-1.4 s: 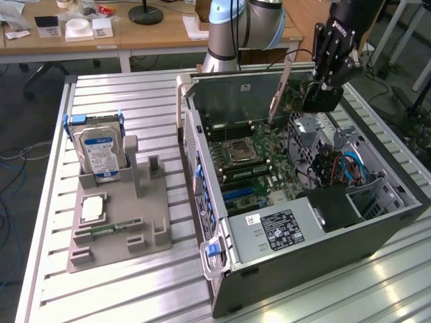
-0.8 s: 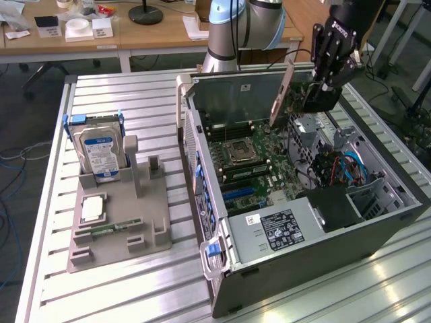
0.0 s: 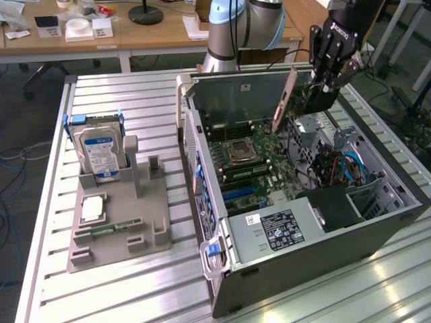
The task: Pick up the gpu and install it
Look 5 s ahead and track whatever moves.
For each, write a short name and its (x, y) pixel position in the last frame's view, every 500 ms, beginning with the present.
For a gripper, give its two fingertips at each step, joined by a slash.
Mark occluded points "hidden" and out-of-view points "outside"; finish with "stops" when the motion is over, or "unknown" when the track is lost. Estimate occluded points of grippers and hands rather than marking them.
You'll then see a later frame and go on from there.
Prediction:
graphics card with metal bracket: (304, 98) (304, 99) (304, 100) (303, 101) (303, 102) (302, 104) (301, 106) (299, 107) (297, 107) (294, 109) (290, 112)
black Robotiq gripper: (324, 95)/(318, 90) (323, 96)/(317, 90) (322, 97)/(317, 91) (322, 98)/(316, 92) (321, 99)/(316, 93) (320, 101)/(315, 95) (318, 103)/(314, 97) (317, 104)/(312, 98) (314, 104)/(310, 98) (311, 107)/(307, 101) (307, 110)/(304, 103)

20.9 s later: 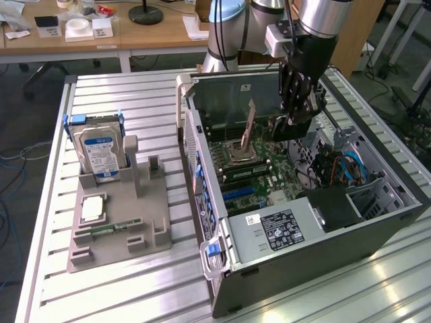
graphics card with metal bracket: (274, 129) (274, 129) (274, 129) (274, 130) (274, 130) (273, 130) (273, 130) (273, 130) (272, 133) (271, 136) (270, 138)
black Robotiq gripper: (291, 127)/(288, 120) (291, 127)/(288, 121) (291, 127)/(288, 121) (291, 128)/(288, 122) (290, 128)/(287, 122) (290, 128)/(287, 122) (290, 128)/(287, 122) (290, 128)/(286, 122) (289, 131)/(286, 125) (289, 135)/(286, 129) (287, 136)/(284, 130)

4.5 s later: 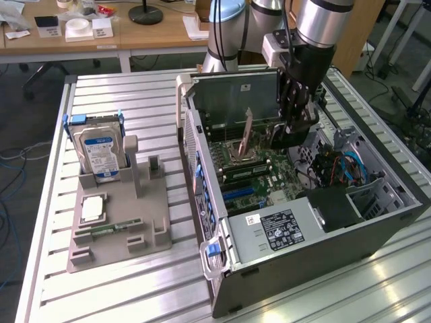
graphics card with metal bracket: (271, 136) (270, 138) (268, 139) (267, 141) (265, 142) (264, 143) (262, 143) (260, 144) (259, 145) stops
black Robotiq gripper: (289, 135)/(286, 129) (287, 136)/(284, 130) (286, 137)/(283, 131) (284, 139)/(281, 133) (282, 140)/(280, 134) (282, 141)/(279, 135) (280, 141)/(277, 135) (278, 142)/(275, 136) (277, 143)/(274, 137) stops

